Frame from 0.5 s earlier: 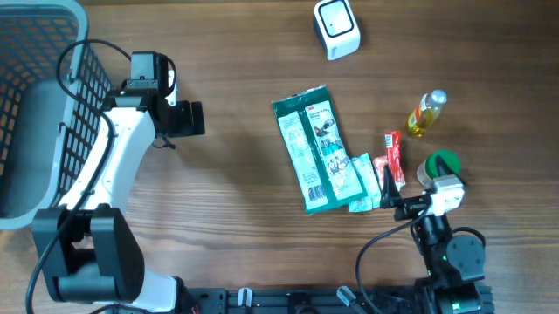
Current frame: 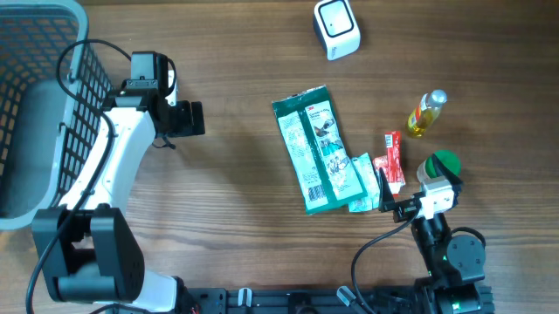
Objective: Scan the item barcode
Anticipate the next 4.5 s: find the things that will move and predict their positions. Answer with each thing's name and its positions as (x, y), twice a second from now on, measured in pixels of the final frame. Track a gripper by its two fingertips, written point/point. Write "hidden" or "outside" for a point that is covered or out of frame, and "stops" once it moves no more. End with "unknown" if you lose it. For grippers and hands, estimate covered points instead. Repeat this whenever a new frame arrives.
robot's left gripper: (157, 127)/(199, 123) (157, 127)/(199, 123) (94, 110)/(156, 104) (99, 178)/(160, 173) (89, 160)/(154, 166) (123, 155)/(166, 154) (147, 168)/(192, 165) (151, 165)/(198, 168) stops

